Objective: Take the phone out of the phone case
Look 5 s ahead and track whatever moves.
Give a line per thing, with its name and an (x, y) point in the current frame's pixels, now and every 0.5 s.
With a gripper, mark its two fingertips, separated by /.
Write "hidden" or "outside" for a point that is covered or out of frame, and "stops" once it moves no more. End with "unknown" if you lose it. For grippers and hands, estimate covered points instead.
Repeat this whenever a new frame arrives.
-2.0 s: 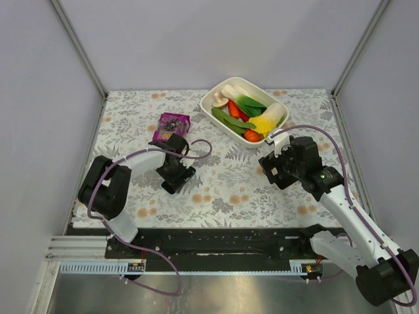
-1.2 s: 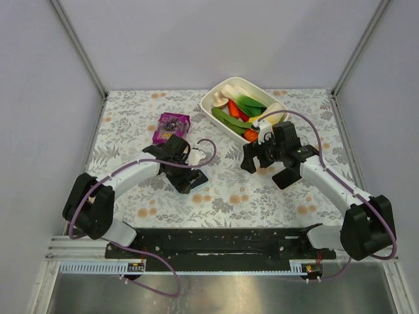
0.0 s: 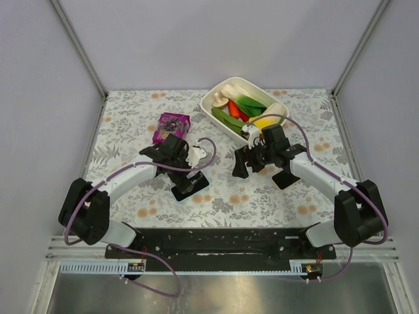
phone in light blue case: (190, 186) (190, 187) (193, 187) (198, 188) (204, 189) (214, 189) (216, 188) (216, 190) (214, 192) (216, 189) (218, 184)
left gripper: (188, 191)/(181, 182) (188, 196)/(181, 184) (189, 197)/(182, 185) (196, 197)/(189, 185) (203, 197)/(197, 186) (214, 197)/(208, 184) (220, 195)/(213, 183) (218, 197)/(211, 185) (214, 200)/(208, 188) (213, 199)/(207, 186) (214, 195)/(207, 182)
right gripper: (233, 174)/(245, 178) (233, 174)/(245, 178) (235, 173)/(247, 177) (242, 168)/(253, 174) (248, 164)/(259, 170) (252, 162)/(263, 168) (252, 162)/(263, 168) (251, 163)/(261, 169) (246, 167)/(256, 170) (239, 171)/(249, 173) (230, 171)/(238, 177)

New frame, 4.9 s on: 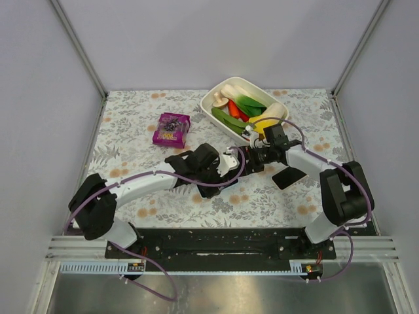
phone in light blue case: (218, 184) (219, 181) (221, 179) (227, 175) (230, 171) (229, 168) (228, 165) (228, 165) (223, 159) (216, 149) (217, 155)
left gripper: (214, 195)/(208, 183) (213, 193)/(206, 181) (216, 186)/(209, 177) (207, 185)/(198, 179) (207, 184)/(198, 177) (213, 184)/(207, 173) (217, 182)/(211, 170) (218, 180)/(212, 171) (215, 175)/(210, 169) (210, 166)/(205, 163) (209, 171)/(205, 166)
right gripper: (230, 171)/(238, 177) (230, 169)/(236, 177) (230, 167)/(236, 175) (239, 165)/(245, 172) (242, 163)/(247, 170) (240, 161)/(245, 167) (237, 161)/(242, 165) (236, 162)/(240, 165) (233, 157)/(236, 160) (224, 142)/(230, 148) (223, 136)/(226, 138)

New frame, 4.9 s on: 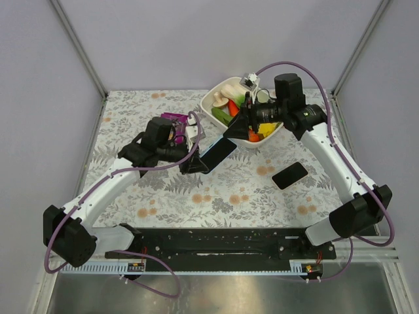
phone in light blue case: (217, 155) (217, 156) (218, 158) (217, 160) (214, 162) (213, 164) (214, 168) (216, 171) (216, 172) (219, 171) (215, 155)
left gripper: (209, 171)/(205, 166) (209, 171)/(205, 167) (209, 173)/(205, 168) (208, 172)/(205, 168) (206, 170)/(204, 166) (206, 172)/(203, 168) (206, 175)/(204, 171) (206, 180)/(204, 175) (207, 182)/(204, 176) (209, 181)/(205, 175) (206, 167)/(202, 163)
right gripper: (223, 135)/(227, 137) (221, 141)/(224, 145) (221, 142)/(224, 145) (220, 145)/(223, 148) (218, 147)/(221, 151) (218, 149)/(220, 152) (219, 151)/(221, 154) (224, 155)/(226, 158) (230, 155)/(231, 159) (238, 146)/(238, 149) (246, 137)/(243, 151)

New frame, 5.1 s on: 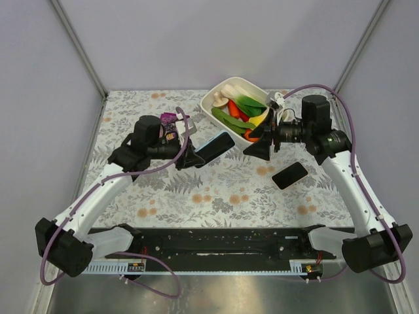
phone in light blue case: (213, 149) (220, 142) (219, 143) (219, 145) (220, 148) (219, 150) (214, 150) (209, 150) (209, 153) (209, 159) (210, 166)
left gripper: (205, 162)/(201, 158) (213, 157)/(207, 154) (213, 158)/(208, 154) (215, 171)/(206, 158) (216, 174)/(208, 162) (215, 172)/(210, 165) (212, 171)/(207, 165) (209, 171)/(204, 165) (209, 174)/(203, 168) (209, 177)/(203, 172) (209, 182)/(203, 176)
right gripper: (249, 135)/(244, 152) (236, 130)/(234, 145) (231, 137)/(233, 143) (230, 140)/(232, 144) (230, 144)/(232, 148) (230, 146)/(231, 151) (228, 138)/(229, 143) (226, 132)/(227, 137) (226, 137)/(227, 142) (225, 144)/(226, 149) (224, 155)/(226, 160)

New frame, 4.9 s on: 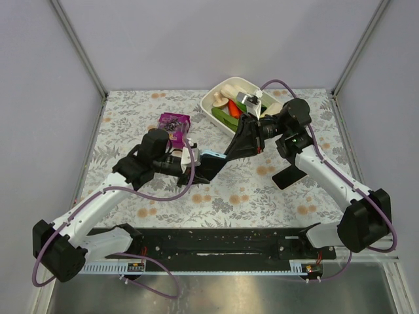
phone in light blue case: (210, 166) (210, 166) (209, 162) (208, 162) (208, 163) (208, 163) (209, 168) (209, 168) (207, 168) (209, 176) (213, 185)
left gripper: (209, 182)/(204, 176) (208, 182)/(203, 176) (210, 179)/(204, 173) (211, 181)/(205, 175) (211, 183)/(205, 176) (211, 183)/(204, 176) (207, 186)/(202, 179) (202, 182)/(199, 176) (200, 180)/(197, 175) (201, 184)/(199, 179) (204, 191)/(203, 185)
right gripper: (224, 154)/(226, 160) (225, 154)/(226, 161) (224, 148)/(225, 158) (224, 146)/(225, 157) (224, 144)/(224, 154) (222, 146)/(222, 152) (223, 155)/(225, 160) (222, 156)/(225, 160) (219, 155)/(221, 160) (216, 154)/(218, 157) (213, 139)/(218, 143)

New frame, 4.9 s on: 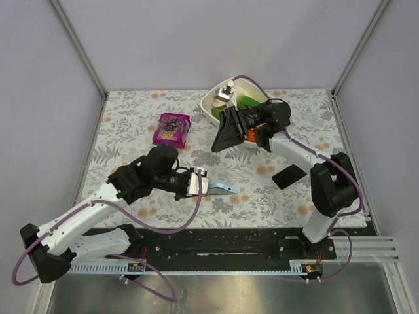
phone in light blue case: (213, 189) (210, 173) (209, 159) (210, 153) (209, 155) (210, 158) (211, 162) (208, 163) (206, 164) (207, 169) (209, 174)
left gripper: (204, 194)/(204, 187) (203, 184)/(200, 178) (203, 175)/(199, 169) (203, 170)/(199, 164) (200, 169)/(198, 163) (202, 170)/(199, 164) (204, 171)/(201, 165) (202, 169)/(200, 164) (201, 169)/(199, 164) (200, 176)/(198, 171) (199, 185)/(196, 179)
right gripper: (211, 150)/(215, 152) (216, 110)/(226, 117) (225, 77)/(233, 83) (238, 95)/(234, 107) (230, 130)/(226, 148) (223, 139)/(221, 151) (217, 147)/(215, 154) (213, 155)/(214, 159) (209, 156)/(211, 159) (211, 156)/(213, 161) (216, 157)/(216, 162)

